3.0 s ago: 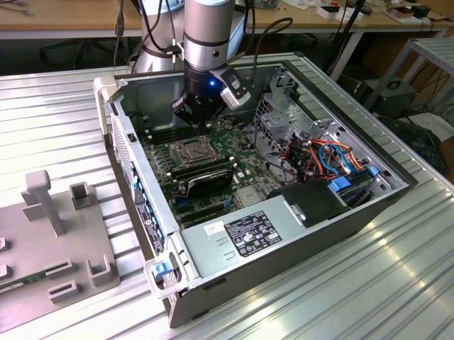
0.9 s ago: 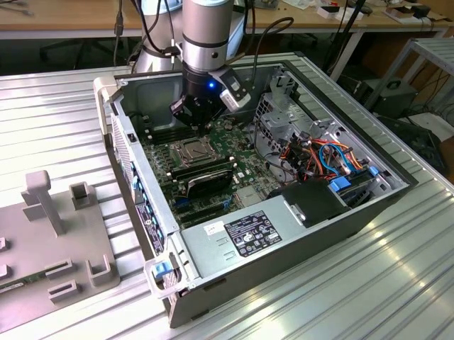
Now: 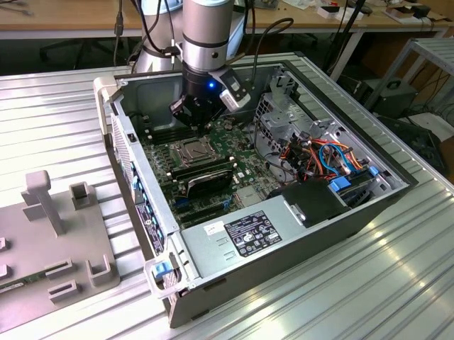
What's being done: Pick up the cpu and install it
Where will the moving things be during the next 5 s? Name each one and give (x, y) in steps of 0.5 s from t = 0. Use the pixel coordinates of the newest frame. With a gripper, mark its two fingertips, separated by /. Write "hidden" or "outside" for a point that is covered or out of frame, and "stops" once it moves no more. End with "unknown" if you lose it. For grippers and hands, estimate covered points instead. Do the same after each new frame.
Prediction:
gripper: (199, 135)/(199, 135) (199, 135)/(199, 135) (197, 139)/(197, 139) (197, 139)/(197, 139) (197, 140)/(197, 140) (198, 140)/(197, 140) (198, 140)/(197, 140) (198, 140)/(198, 140) (201, 139)/(200, 140) (205, 138)/(205, 139) (207, 139)/(207, 139)

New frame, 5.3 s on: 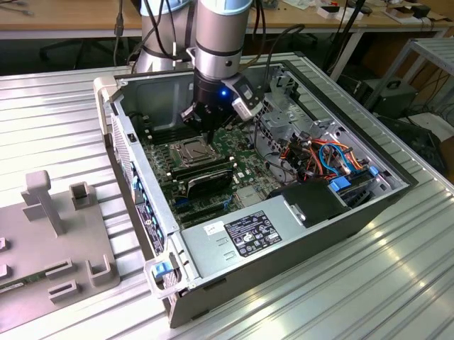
gripper: (208, 140)/(208, 140) (211, 145)/(211, 145) (211, 146)/(211, 146) (210, 147)/(209, 147) (208, 149)/(207, 149) (205, 150)/(205, 150) (203, 151)/(202, 151) stops

